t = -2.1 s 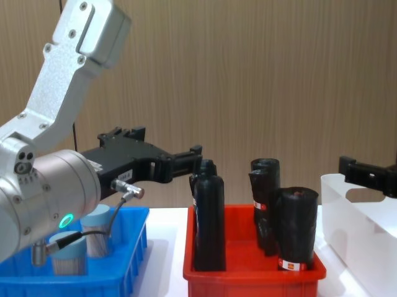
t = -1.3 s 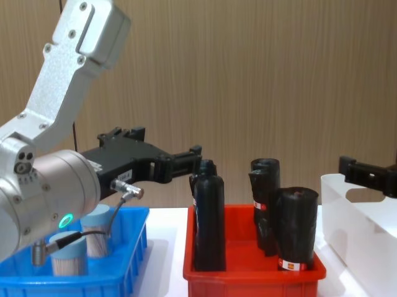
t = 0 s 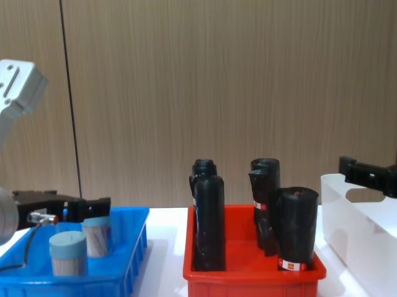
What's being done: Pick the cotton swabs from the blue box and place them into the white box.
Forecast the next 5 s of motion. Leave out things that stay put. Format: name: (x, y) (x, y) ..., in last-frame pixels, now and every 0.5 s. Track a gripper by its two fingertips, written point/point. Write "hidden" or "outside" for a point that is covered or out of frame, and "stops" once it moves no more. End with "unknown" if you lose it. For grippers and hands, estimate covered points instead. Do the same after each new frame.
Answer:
clear swab jar with blue lid: (69, 257) (69, 257) (69, 257) (69, 257) (68, 257) (67, 253) (75, 233) (97, 206) (131, 194) (169, 191) (206, 190)
left gripper: (107, 207)/(53, 196) (87, 227)/(38, 221) (88, 237)/(44, 231) (89, 248)/(49, 241) (85, 253)/(50, 247) (82, 249)/(49, 244) (89, 228)/(58, 222) (109, 200)/(80, 192) (140, 187)/(114, 178) (175, 183)/(150, 174) (209, 181)/(187, 171)

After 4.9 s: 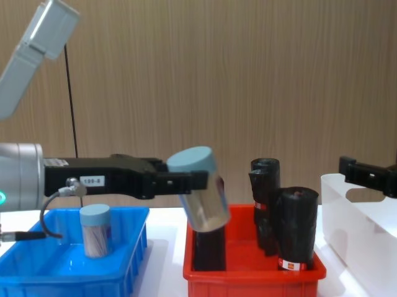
clear swab jar with blue lid: (199, 189) (236, 193) (259, 195) (263, 195) (264, 195) (264, 195) (264, 195) (264, 195) (263, 196) (259, 197) (254, 197)
left gripper: (202, 180)/(179, 171) (235, 183)/(218, 171) (257, 184)/(242, 171) (261, 184)/(246, 171) stops
right gripper: (344, 165)/(396, 155) (343, 165)/(396, 155) (340, 168)/(396, 157) (336, 181)/(385, 163) (339, 202)/(378, 179) (317, 212)/(350, 186) (293, 221)/(321, 191) (264, 222)/(292, 193) (244, 223)/(276, 195) (239, 220)/(267, 197) (233, 217)/(258, 199)

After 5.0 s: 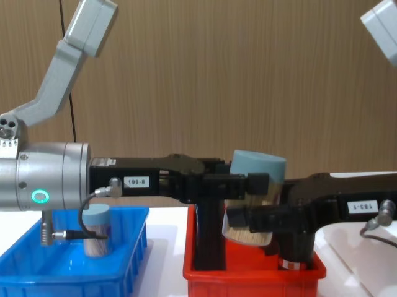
clear swab jar with blue lid: (254, 197) (255, 202) (260, 218) (281, 219) (322, 211) (370, 193) (393, 171) hidden hidden hidden hidden
left gripper: (262, 184)/(247, 171) (264, 187)/(241, 170) (265, 189)/(236, 169) (265, 189)/(236, 169) (265, 189)/(236, 169) (265, 189)/(236, 169) (265, 189)/(236, 169) (265, 189)/(236, 169) (265, 189)/(236, 169) (265, 190)/(234, 170) (261, 192)/(223, 170)
right gripper: (233, 217)/(258, 199) (233, 216)/(259, 199) (240, 217)/(266, 201) (259, 217)/(285, 200) (300, 208)/(329, 192) (350, 191)/(380, 177) (380, 168)/(395, 157) (390, 166)/(396, 157) (391, 168)/(396, 159) (384, 171)/(396, 160) (365, 175)/(396, 164)

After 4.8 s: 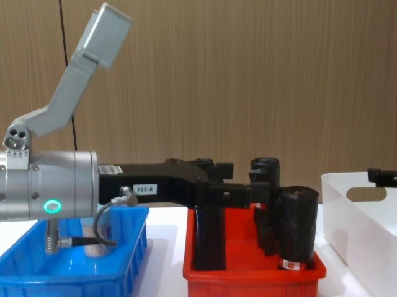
left gripper: (264, 192)/(228, 171) (256, 191)/(215, 168) (244, 184)/(198, 161) (228, 174)/(178, 152) (213, 165)/(159, 142) (201, 156)/(145, 135) (198, 155)/(141, 133) stops
right gripper: (372, 175)/(396, 164) (356, 176)/(396, 165) (348, 174)/(396, 163) (346, 170)/(396, 159) (344, 165)/(396, 155) (344, 165)/(396, 155) (341, 168)/(396, 157) (328, 186)/(381, 175) (310, 209)/(357, 196) (294, 222)/(338, 208) (283, 221)/(322, 208)

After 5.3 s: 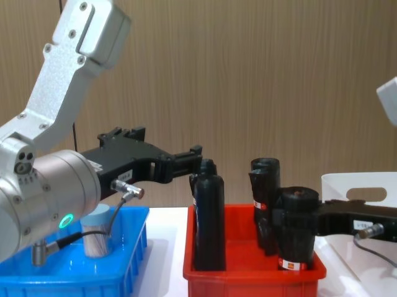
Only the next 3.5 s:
black garbage bag roll: (296, 239) (291, 235) (310, 203) (335, 164) (359, 124) (374, 154) (387, 201) (396, 238)
right gripper: (277, 217)/(312, 206) (273, 211)/(303, 202) (292, 177)/(322, 169) (318, 136)/(348, 129) (344, 94)/(374, 89) (359, 106)/(385, 100) (371, 132)/(392, 124) (380, 152)/(396, 144)

